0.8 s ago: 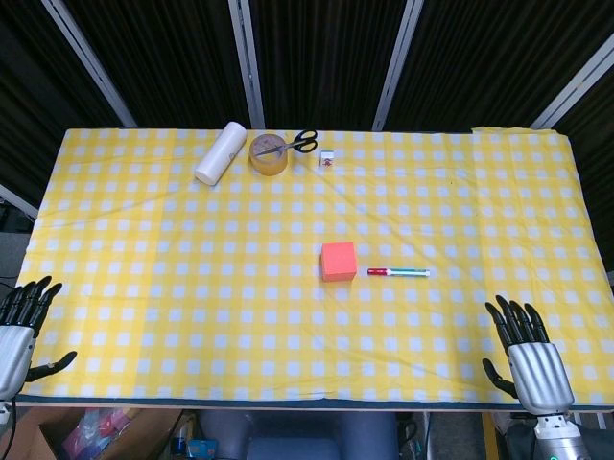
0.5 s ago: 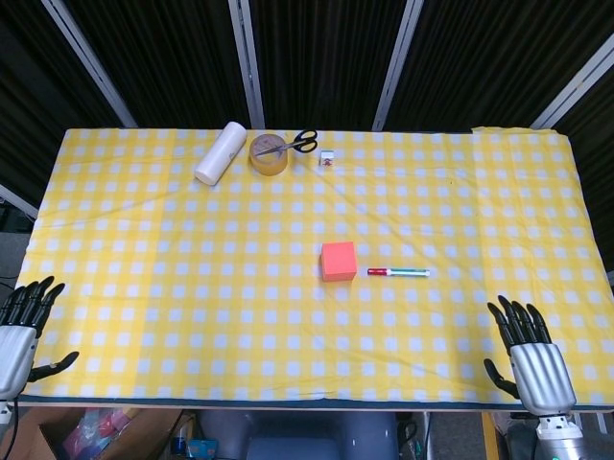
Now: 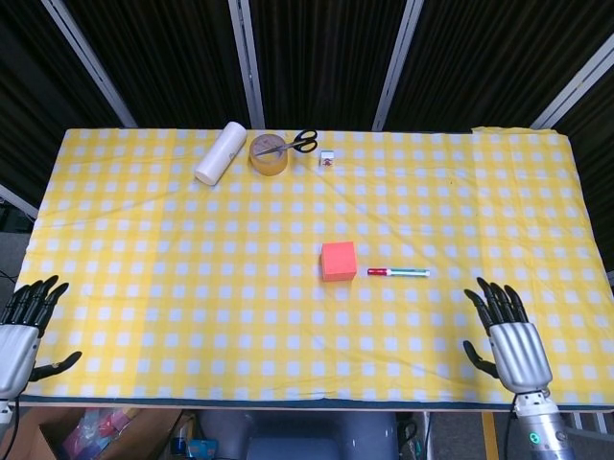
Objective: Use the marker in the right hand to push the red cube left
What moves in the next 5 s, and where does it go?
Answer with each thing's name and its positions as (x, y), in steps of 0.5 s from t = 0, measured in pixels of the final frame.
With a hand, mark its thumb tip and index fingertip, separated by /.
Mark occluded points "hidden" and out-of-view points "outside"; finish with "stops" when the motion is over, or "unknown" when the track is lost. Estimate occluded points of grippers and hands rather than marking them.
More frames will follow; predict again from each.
red cube: (339, 262) (339, 262) (339, 262) (339, 262) (339, 262) (339, 262) (339, 262) (339, 262) (339, 262) (339, 262) (318, 262)
marker with red cap: (399, 272) (399, 272) (399, 272) (399, 272) (399, 272) (399, 272) (398, 271) (401, 259) (402, 263) (390, 264) (365, 267)
right robot hand: (465, 341)/(465, 289) (422, 304)/(421, 268) (399, 280)/(398, 258) (406, 277)/(407, 261) (409, 277)/(410, 262) (410, 277)/(411, 266) (411, 278)/(413, 271) (414, 265)/(417, 258) (416, 268)/(418, 260) (403, 268)/(405, 261) (377, 271)/(379, 264)

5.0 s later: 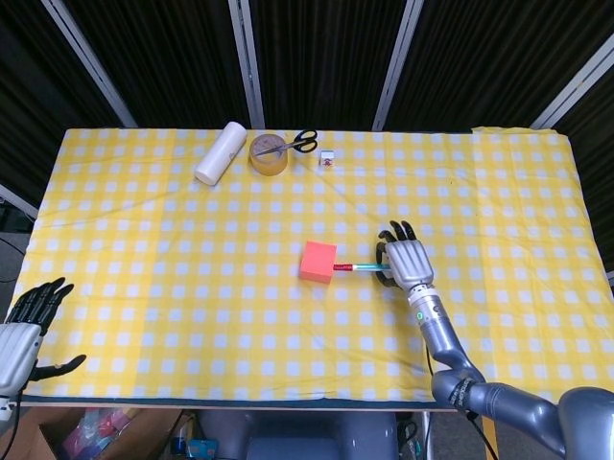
red cube: (318, 262) (312, 262) (306, 261) (285, 260) (272, 259) (272, 259) (270, 258) (255, 251) (250, 251) stops
marker with red cap: (365, 267) (369, 269) (359, 269) (330, 268) (324, 270) (321, 275) (313, 275) (289, 270) (283, 275) (315, 265) (377, 260)
left robot hand: (85, 356)/(74, 285) (85, 356)/(73, 285) (87, 358)/(75, 286) (87, 357)/(75, 285) (85, 357)/(72, 285) (85, 357)/(73, 285) (83, 357)/(70, 285) (78, 357)/(62, 285) (72, 357)/(54, 285) (72, 359)/(55, 286) (78, 360)/(63, 288)
right robot hand: (377, 271)/(379, 264) (382, 273)/(384, 265) (372, 274)/(375, 265) (343, 273)/(346, 264) (337, 275)/(339, 267) (334, 282)/(337, 274) (326, 283)/(330, 274) (303, 277)/(306, 269) (297, 281)/(300, 273) (330, 271)/(332, 263) (392, 266)/(394, 258)

